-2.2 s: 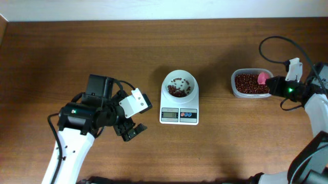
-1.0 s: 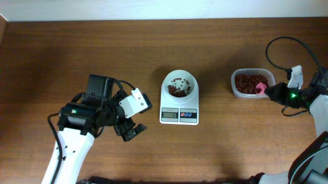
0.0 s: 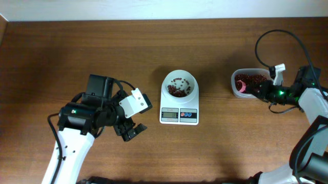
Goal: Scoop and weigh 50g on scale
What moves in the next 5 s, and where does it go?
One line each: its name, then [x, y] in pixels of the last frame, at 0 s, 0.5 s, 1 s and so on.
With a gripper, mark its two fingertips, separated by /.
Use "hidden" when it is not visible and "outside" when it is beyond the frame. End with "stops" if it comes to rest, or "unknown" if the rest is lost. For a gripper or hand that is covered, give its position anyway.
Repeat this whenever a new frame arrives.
pink scoop: [247, 88] [250, 84] [258, 83] [227, 83] [196, 83] [193, 78] stops
robot's right gripper: [246, 88]/[246, 88] [251, 85]/[251, 85] [261, 85]/[261, 85] [245, 79]/[245, 79] [197, 82]/[197, 82] [196, 77]/[196, 77] [197, 77]/[197, 77] [196, 77]/[196, 77] stops

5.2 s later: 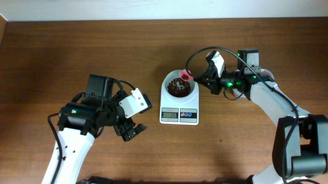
pink scoop: [191, 77] [187, 77] [182, 76] [208, 64] [271, 68] [262, 75] [253, 81] [243, 81] [234, 80] [211, 81] [187, 86]
robot's right gripper: [195, 78]/[195, 78] [195, 77]/[195, 77] [186, 78]/[186, 78] [195, 75]/[195, 75] [269, 74]/[270, 74] [249, 84]/[250, 84] [246, 84]/[246, 85] [264, 84]/[265, 84] [258, 79]/[258, 79] [214, 81]/[214, 81] [190, 86]/[190, 86]

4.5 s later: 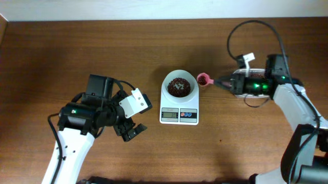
pink scoop: [211, 81] [187, 86] [189, 78] hidden hidden hidden [254, 87] [259, 85] [233, 82] [204, 81] [190, 79]
robot's right gripper: [214, 81]/[214, 81] [190, 86]/[190, 86] [192, 79]/[193, 79] [193, 74]/[193, 74] [208, 68]/[208, 68] [261, 86]/[261, 86] [250, 87]/[250, 87] [264, 86]/[264, 87] [244, 81]/[244, 81] [206, 80]/[206, 80] [192, 81]/[193, 81]

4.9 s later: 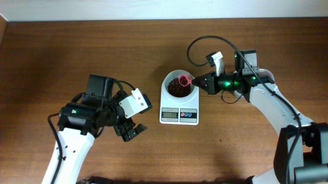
pink scoop: [190, 81] [188, 72] [190, 66] [231, 78] [254, 86] [257, 85] [265, 84] [247, 80] [212, 80] [194, 79] [193, 77]
robot's right gripper: [193, 81]/[193, 81] [191, 76]/[192, 76] [192, 72]/[193, 72] [268, 86]/[268, 86] [249, 86]/[249, 86] [261, 86]/[261, 86] [264, 86]/[264, 86] [260, 80]/[260, 80] [209, 80]/[209, 80] [196, 78]/[196, 78] [195, 76]/[195, 76]

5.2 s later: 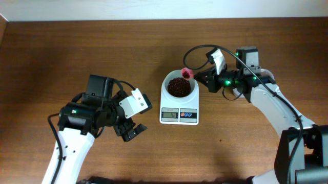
pink scoop: [193, 76] [189, 77] [190, 76] [188, 77] [188, 78] [187, 79] [195, 77] [205, 77] [204, 85] [235, 98] [244, 97]
robot's right gripper: [195, 76]/[195, 76] [192, 77]/[192, 77] [193, 76]/[193, 76] [192, 77]/[192, 77] [191, 78]/[191, 78] [190, 79]/[190, 79] [198, 76]/[198, 76] [208, 77]/[208, 77] [209, 85]/[209, 85] [240, 99]/[240, 99] [248, 98]/[248, 99]

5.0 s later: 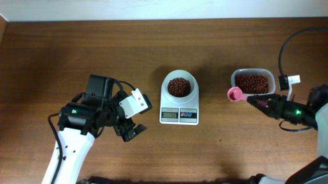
pink scoop: [244, 97] [249, 88] [257, 85] [266, 81] [268, 77] [262, 77] [261, 75] [254, 91] [247, 115] [244, 131] [243, 135]
robot's right gripper: [248, 98]/[248, 99] [253, 89]/[253, 89] [260, 85]/[260, 85] [269, 82]/[271, 82] [267, 79]/[267, 79] [264, 78]/[264, 78] [263, 80]/[263, 80] [257, 94]/[257, 94] [252, 116]/[252, 117] [239, 127]/[250, 131] [240, 112]/[259, 115]

